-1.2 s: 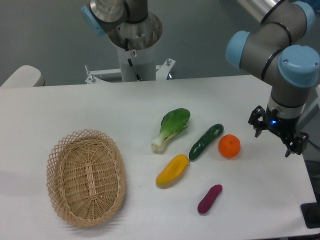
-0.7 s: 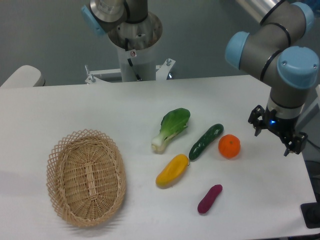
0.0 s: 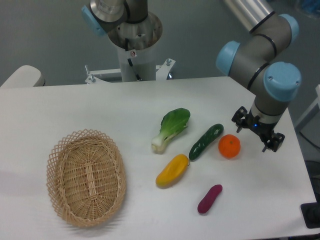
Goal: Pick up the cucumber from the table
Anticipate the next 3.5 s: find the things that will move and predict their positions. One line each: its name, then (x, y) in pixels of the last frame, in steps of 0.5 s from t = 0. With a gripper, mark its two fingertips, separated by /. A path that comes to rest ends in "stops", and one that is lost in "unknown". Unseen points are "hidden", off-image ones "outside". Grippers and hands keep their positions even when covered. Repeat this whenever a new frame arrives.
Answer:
dark green cucumber: (206, 142) (206, 142) (206, 142) (206, 142) (206, 142) (212, 140) (230, 133) (253, 118)
gripper: (263, 148)/(240, 131) (245, 146)/(220, 133) (230, 149)/(207, 136) (212, 149)/(190, 135) (206, 148)/(194, 140) (207, 147)/(204, 145) (225, 138)/(221, 136) (252, 122)/(248, 119)

